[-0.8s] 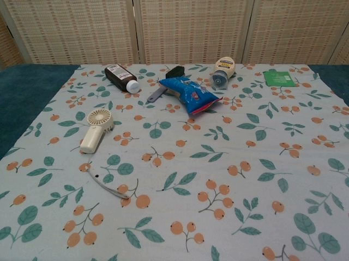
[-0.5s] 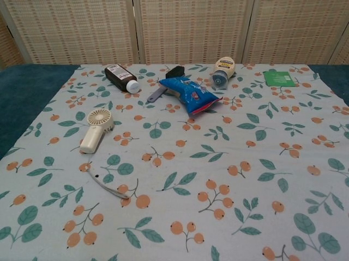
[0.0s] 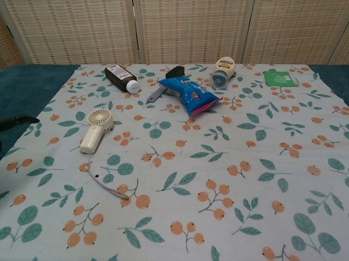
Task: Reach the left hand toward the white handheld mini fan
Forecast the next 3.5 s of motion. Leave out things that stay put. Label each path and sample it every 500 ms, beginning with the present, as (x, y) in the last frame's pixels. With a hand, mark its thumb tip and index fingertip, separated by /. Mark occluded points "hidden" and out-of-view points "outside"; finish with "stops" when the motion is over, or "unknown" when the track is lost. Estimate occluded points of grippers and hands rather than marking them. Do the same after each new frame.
silver and black robot hand: (0, 159)/(40, 121) (21, 159)/(67, 121) (39, 160)/(89, 122) (47, 161)/(97, 125) (45, 164)/(96, 126) (44, 166)/(95, 127) (32, 140)/(85, 93) outside

